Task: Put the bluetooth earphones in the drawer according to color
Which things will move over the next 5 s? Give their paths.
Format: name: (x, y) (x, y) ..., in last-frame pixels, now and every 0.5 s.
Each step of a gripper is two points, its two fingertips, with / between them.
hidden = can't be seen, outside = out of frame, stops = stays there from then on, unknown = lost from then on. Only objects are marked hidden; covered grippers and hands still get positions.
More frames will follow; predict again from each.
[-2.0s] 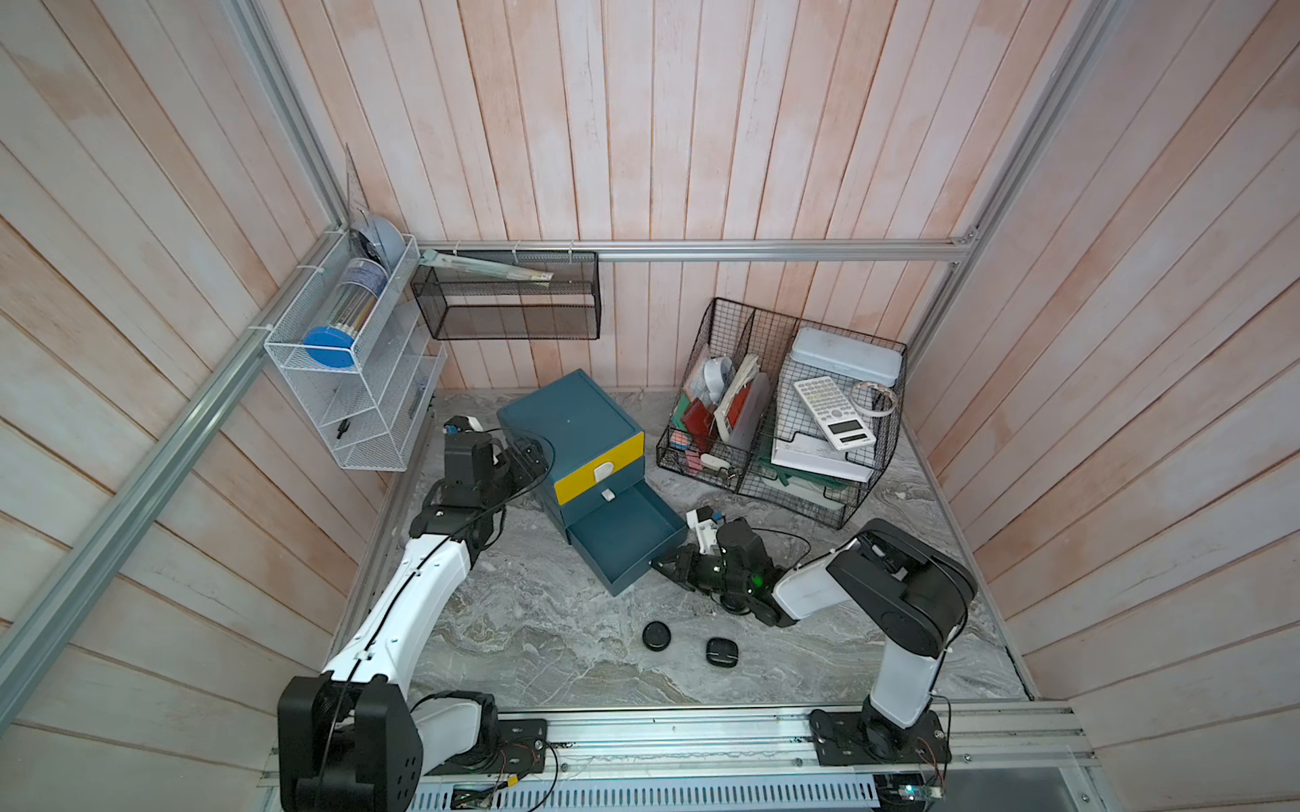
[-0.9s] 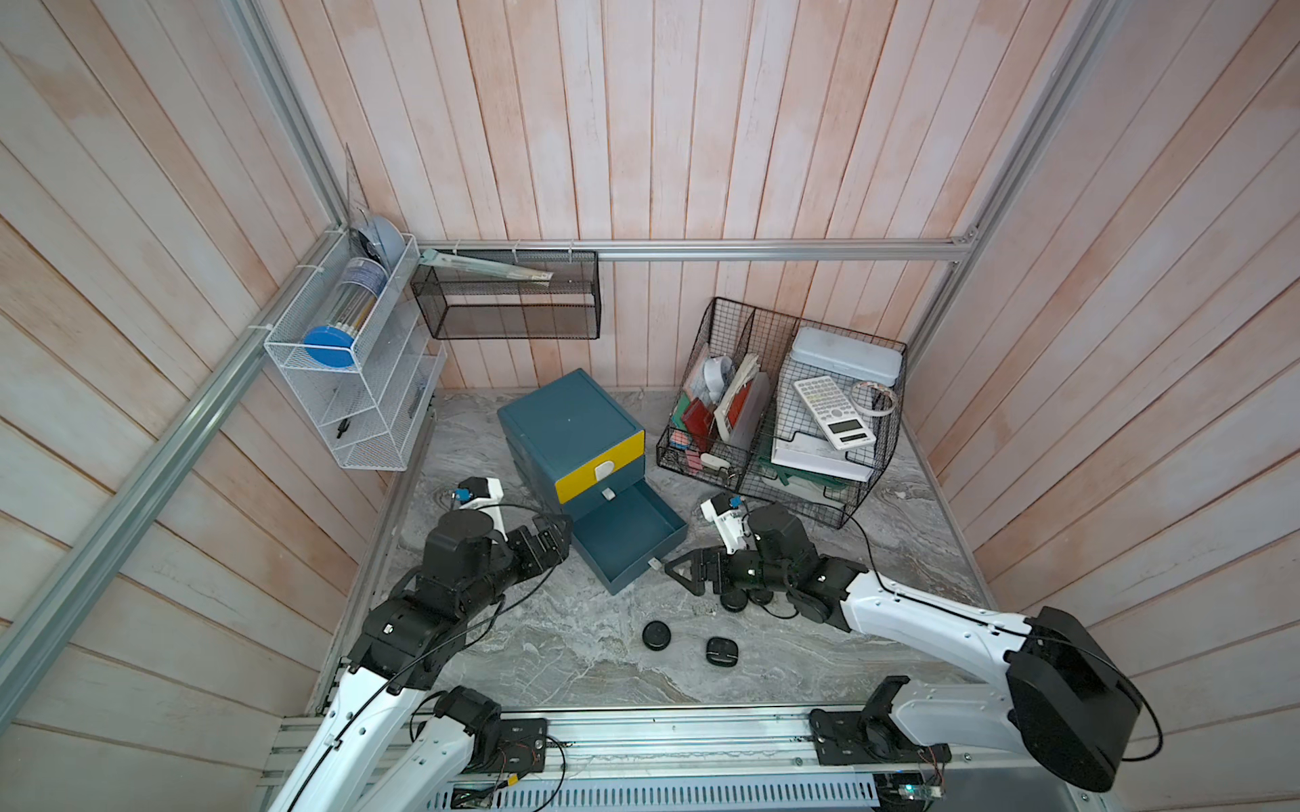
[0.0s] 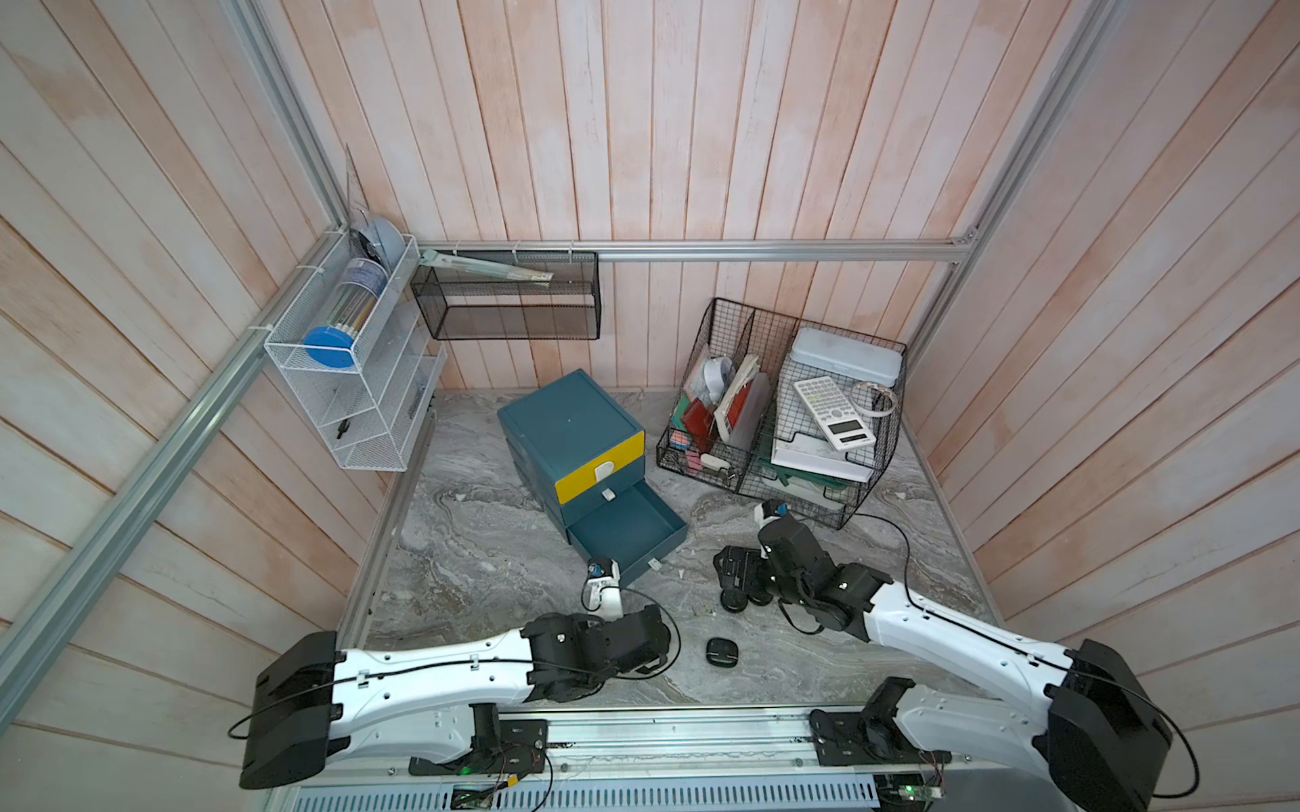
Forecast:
robot's left gripper: (603, 623)/(658, 615) (619, 630)/(674, 629) (637, 630)/(686, 635) (647, 630)/(675, 634) (637, 582)/(666, 582) (591, 548)/(619, 546) (581, 552)/(626, 551) (559, 551)/(614, 542) (547, 565)/(601, 551) (541, 574)/(593, 558) (536, 569)/(589, 552)
robot's right gripper: (715, 559)/(761, 564) (732, 555)/(779, 558) (742, 558)/(788, 563) (744, 563)/(789, 568) (748, 566)/(793, 572) (740, 582)/(776, 584) (730, 600)/(760, 597) (719, 594)/(749, 589) (705, 594)/(734, 586) (709, 608)/(741, 598) (715, 612)/(742, 603)

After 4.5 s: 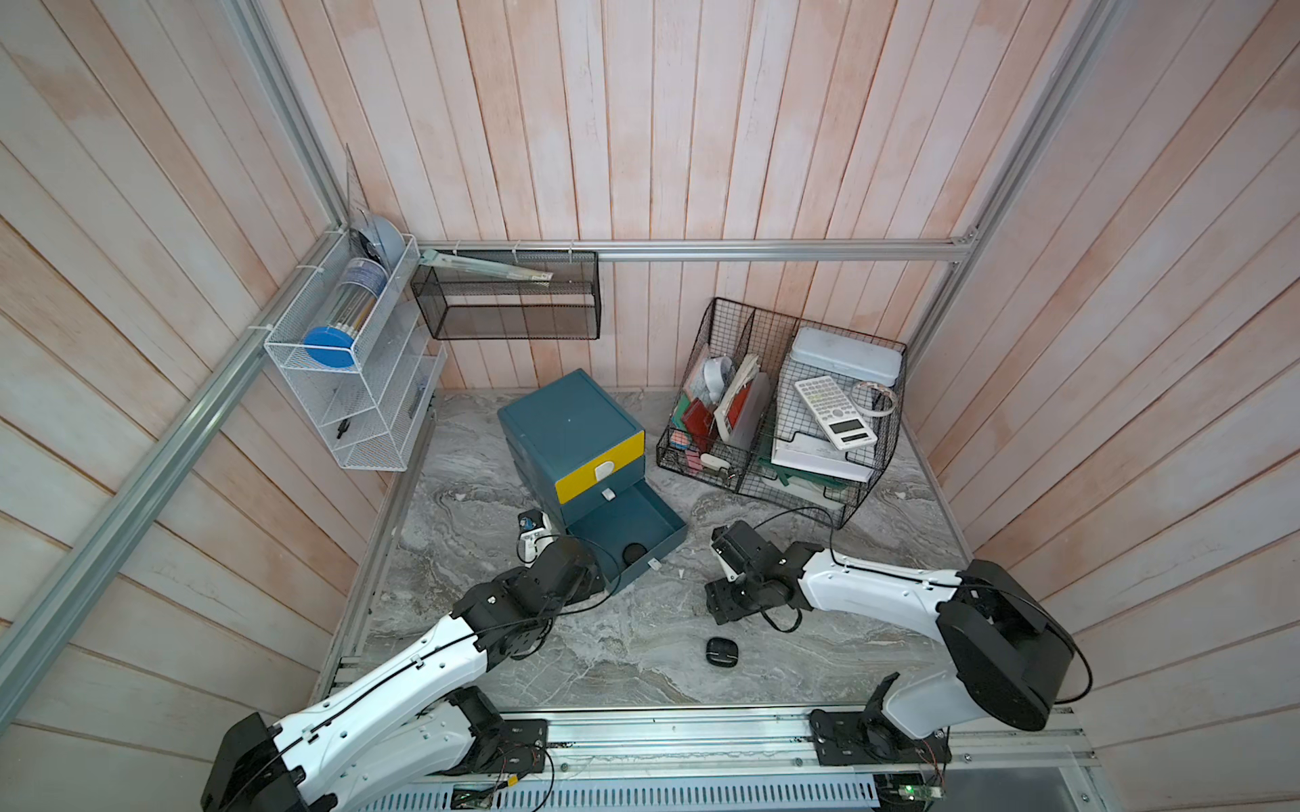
robot's left gripper: (541, 574)/(593, 558) (536, 569)/(589, 552) (529, 567)/(581, 548) (526, 566)/(578, 546) (519, 564)/(571, 543) (519, 564)/(571, 542) (538, 558)/(589, 539) (596, 568)/(649, 565) (689, 604)/(743, 625) (697, 630)/(747, 662) (696, 638)/(732, 658)
robot's right gripper: (709, 608)/(741, 598) (715, 612)/(742, 603) (717, 618)/(743, 610) (703, 589)/(728, 580) (653, 524)/(678, 513) (646, 526)/(673, 512) (654, 521)/(693, 506) (723, 537)/(770, 536) (770, 517)/(818, 529) (786, 517)/(832, 534) (785, 515)/(830, 532)

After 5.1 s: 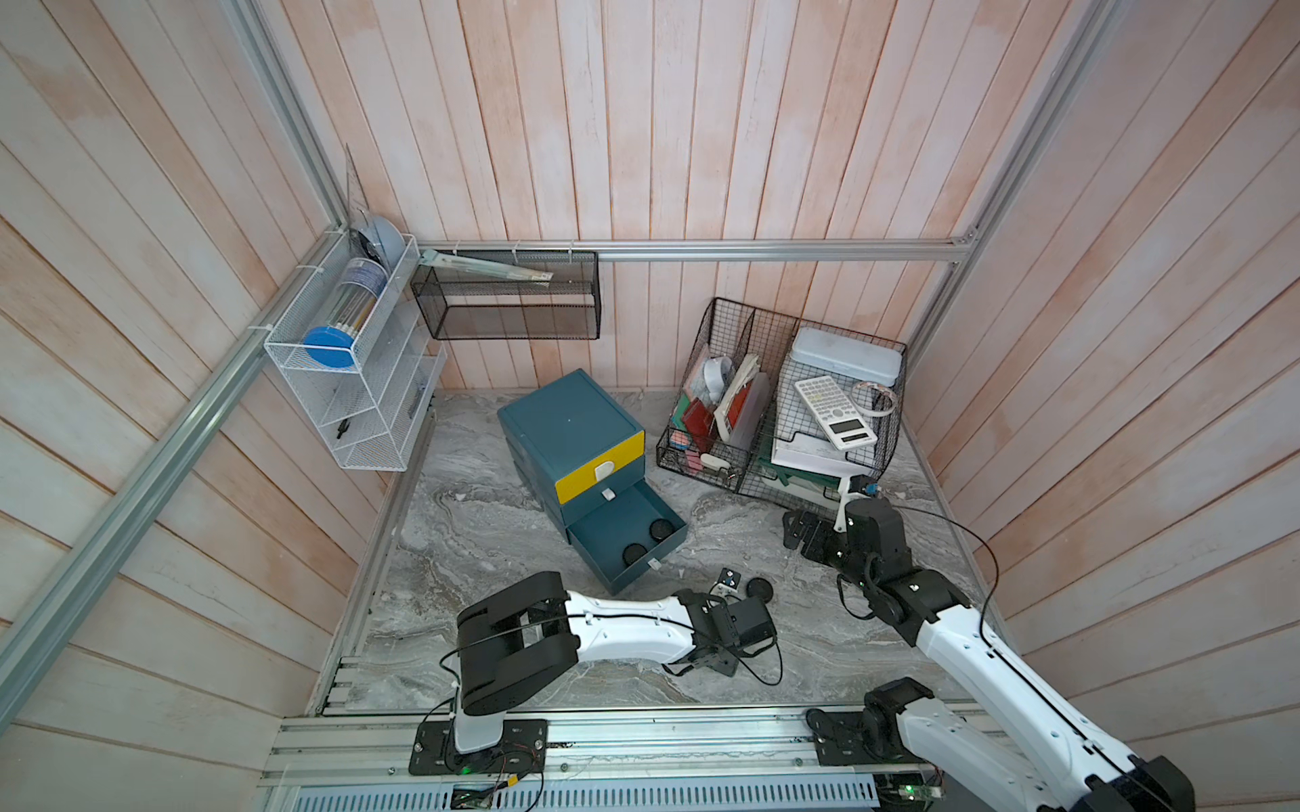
robot's left gripper: (694, 634)/(729, 650) (684, 627)/(722, 640) (684, 637)/(720, 650) (684, 640)/(713, 651) (648, 589)/(679, 597) (595, 532)/(625, 535) (598, 527)/(627, 530) (592, 527)/(631, 530) (576, 517)/(631, 513) (546, 550)/(598, 536) (535, 555)/(586, 536)
robot's right gripper: (786, 516)/(831, 532) (785, 517)/(830, 534) (785, 520)/(829, 536) (784, 519)/(828, 535) (781, 519)/(825, 535) (774, 527)/(817, 541) (756, 546)/(794, 558) (743, 565)/(784, 572) (747, 570)/(790, 577) (739, 580)/(777, 581) (733, 587)/(763, 583)

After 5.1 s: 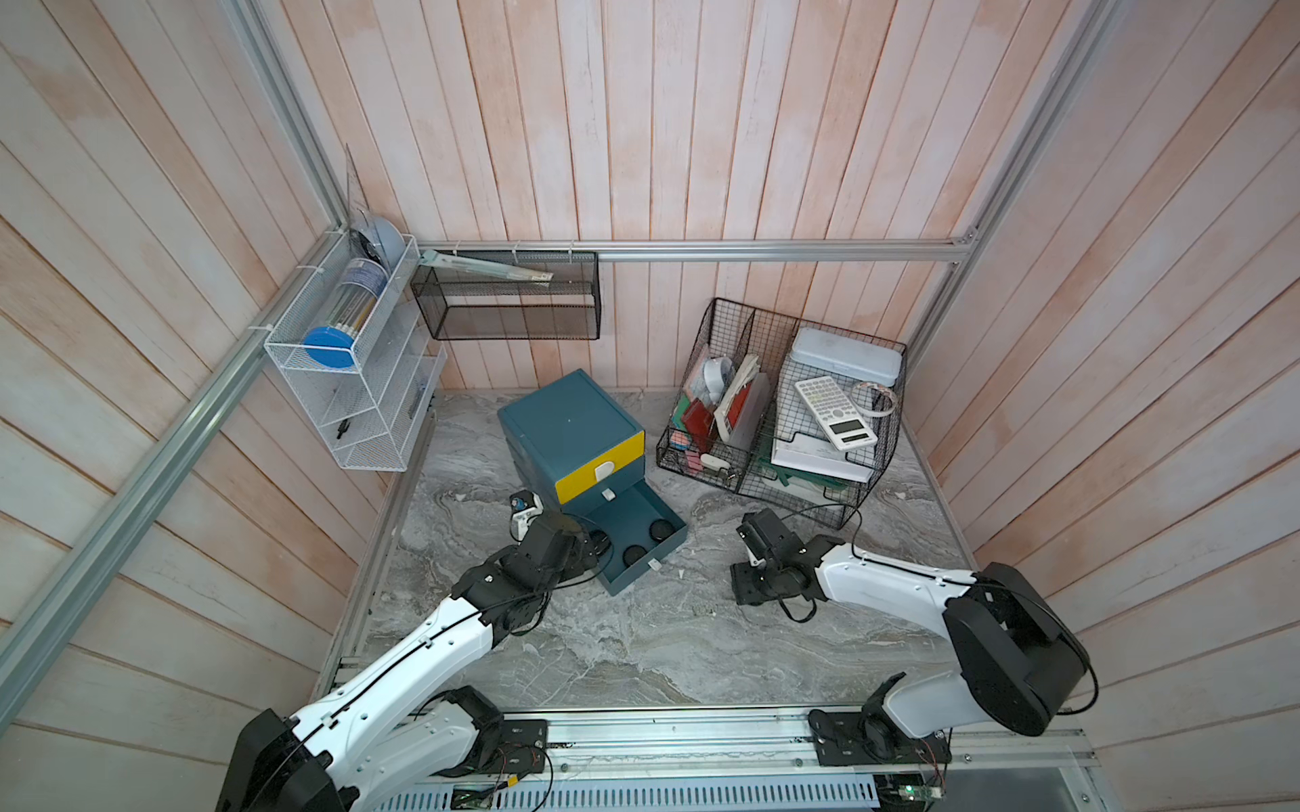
teal drawer with pull tab: (626, 534) (626, 534) (626, 534) (625, 534) (624, 534) (623, 533) (622, 532) (622, 532) (622, 532) (609, 518) (599, 505)
round black earphone case: (634, 554) (634, 554) (634, 554) (634, 554) (634, 554) (633, 554) (632, 552) (632, 552) (632, 552) (617, 536) (605, 522)
round black earphone case: (660, 530) (660, 530) (660, 530) hidden hidden hidden (660, 530) (660, 530) (660, 530) (646, 516) (634, 501)
rounded rectangular black earphone case: (597, 542) (597, 542) (597, 542) (596, 542) (595, 542) (594, 541) (593, 540) (593, 540) (593, 540) (581, 524) (573, 514)
round black earphone case: hidden hidden hidden hidden (646, 514) (646, 514) (646, 514) (645, 514) (644, 512) (632, 497) (622, 487)
robot's left gripper: (535, 555)/(586, 536) (536, 556)/(586, 537) (533, 546)/(583, 526) (522, 515)/(574, 495) (510, 499)/(561, 478) (512, 490)/(561, 468) (508, 478)/(556, 454) (497, 454)/(540, 426) (511, 457)/(552, 430) stops
robot's right gripper: (733, 588)/(763, 584) (736, 595)/(764, 590) (709, 553)/(735, 547) (658, 508)/(681, 500) (634, 503)/(654, 493) (628, 506)/(654, 494) (648, 514)/(674, 501) (655, 564)/(673, 553) (644, 566)/(658, 560) (633, 535)/(642, 535) (629, 521)/(635, 523)

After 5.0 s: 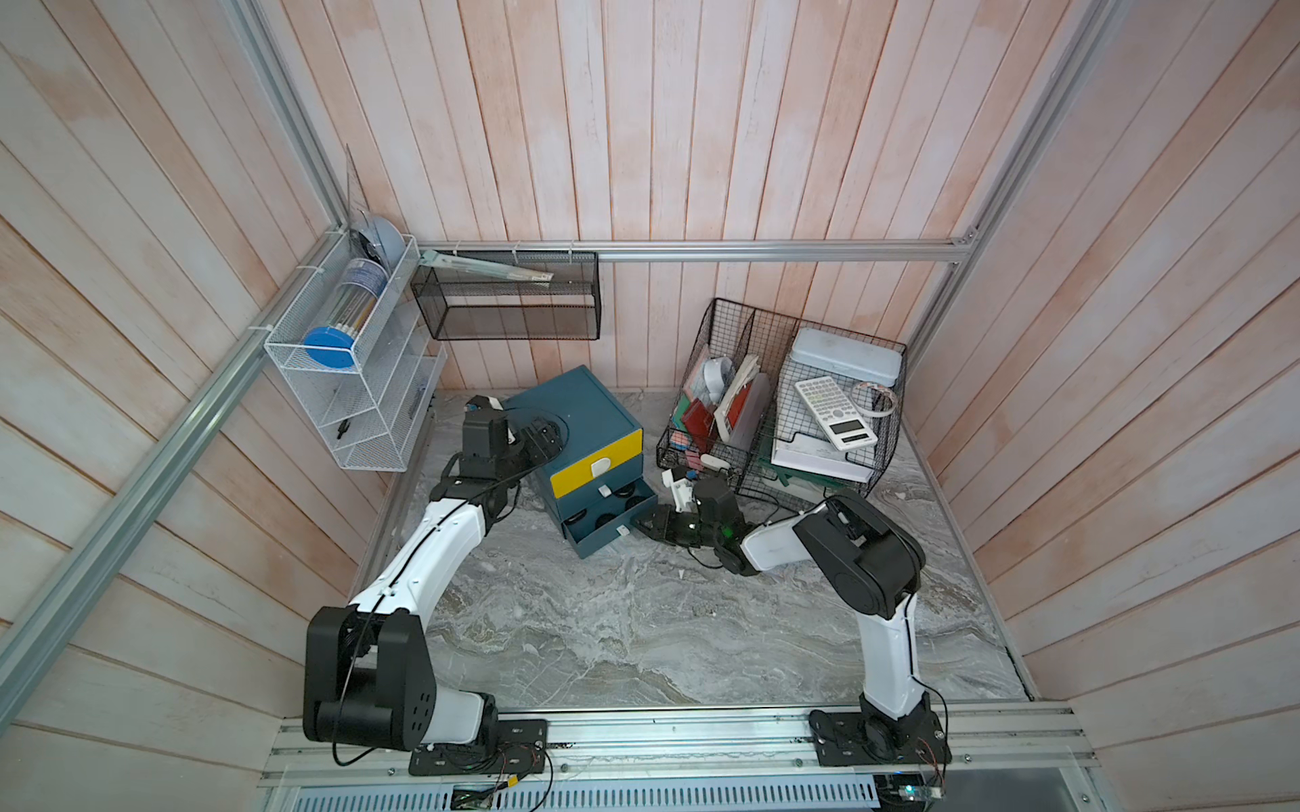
teal drawer cabinet with yellow front: (571, 441) (571, 441) (571, 441) (571, 441) (571, 441) (571, 441) (571, 441) (586, 465) (602, 490) (617, 505) (620, 507)
teal drawer with pull tab: (599, 505) (591, 493) (587, 487) (587, 487) (587, 487) (587, 487) (587, 487) (596, 511) (606, 535) (619, 548) (622, 550)
robot's left gripper: (521, 454)/(558, 428) (524, 455)/(561, 429) (524, 456)/(561, 430) (516, 463)/(554, 434) (510, 450)/(545, 416) (501, 449)/(541, 418) (508, 444)/(547, 416) (524, 466)/(550, 445) (543, 489)/(572, 471) (561, 497)/(598, 477) (495, 487)/(538, 460)
robot's right gripper: (629, 521)/(635, 523) (620, 500)/(626, 503) (624, 505)/(631, 508) (632, 485)/(651, 486) (633, 458)/(656, 452) (624, 390)/(648, 384) (606, 395)/(626, 392) (608, 450)/(625, 444) (635, 490)/(651, 483) (658, 509)/(681, 499) (730, 491)/(775, 472)

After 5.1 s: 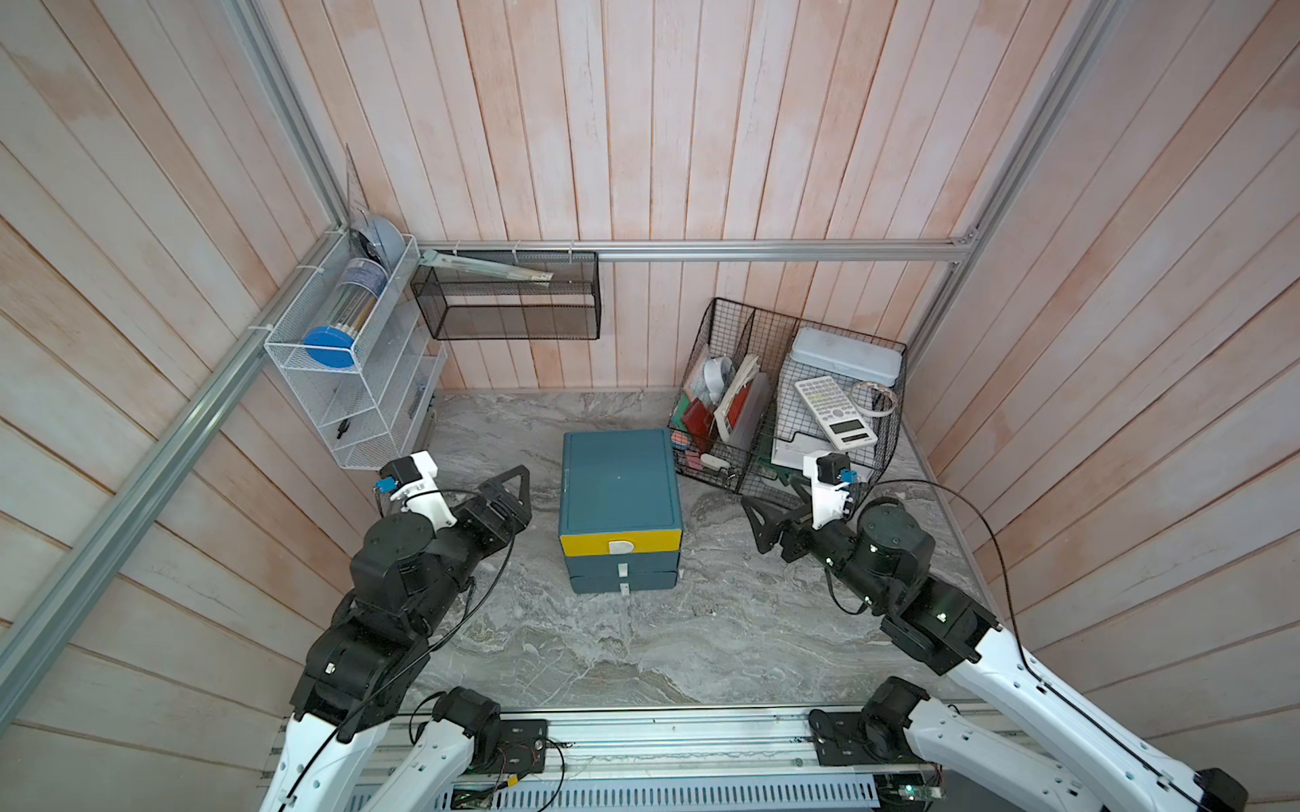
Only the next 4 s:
robot's left gripper: (485, 498)/(528, 470) (497, 518)/(541, 493) (434, 528)/(479, 498) (437, 519)/(486, 498) (456, 495)/(505, 483) (458, 496)/(507, 485) (458, 496)/(507, 485) (443, 513)/(494, 497) (450, 495)/(500, 481)
robot's right gripper: (743, 498)/(791, 479) (807, 511)/(861, 511) (838, 504)/(889, 514) (837, 503)/(889, 513) (833, 489)/(885, 496) stops

